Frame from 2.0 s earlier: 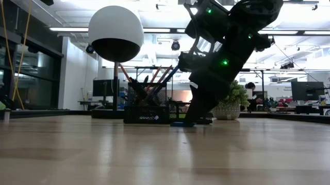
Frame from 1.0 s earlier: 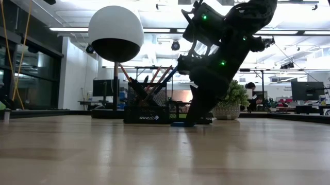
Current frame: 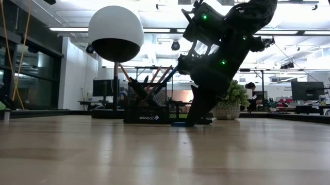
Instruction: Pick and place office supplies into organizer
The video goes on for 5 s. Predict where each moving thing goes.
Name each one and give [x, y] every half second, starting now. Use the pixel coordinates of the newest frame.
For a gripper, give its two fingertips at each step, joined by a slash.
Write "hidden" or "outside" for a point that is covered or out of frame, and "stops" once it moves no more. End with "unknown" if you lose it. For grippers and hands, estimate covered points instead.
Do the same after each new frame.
small flat blue eraser: [183, 124] [170, 110] [151, 98] [143, 96] [149, 109] [153, 117] stops
robot's right gripper: [186, 127]/[187, 127] [173, 112]/[173, 112] [153, 87]/[155, 87] [148, 89]/[150, 89] [151, 92]/[153, 92] [152, 95]/[155, 93] [158, 89]/[159, 89] [196, 83]/[196, 83] [237, 80]/[237, 80] [247, 70]/[247, 70] [266, 49]/[266, 49]

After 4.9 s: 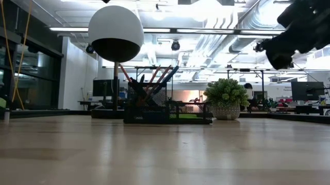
robot's left gripper: outside outside [153, 3]/[153, 3] outside outside outside [142, 14]/[142, 14] [114, 15]/[114, 15] [95, 16]/[94, 16] [92, 21]/[92, 21] [95, 30]/[95, 30]
robot's right gripper: [261, 48]/[261, 48] [265, 46]/[265, 46] [269, 47]/[269, 47] [269, 41]/[269, 41] stops

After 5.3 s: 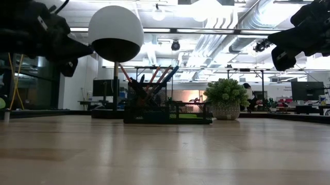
robot's left gripper: [91, 44]/[91, 43] [85, 36]/[85, 36] stops

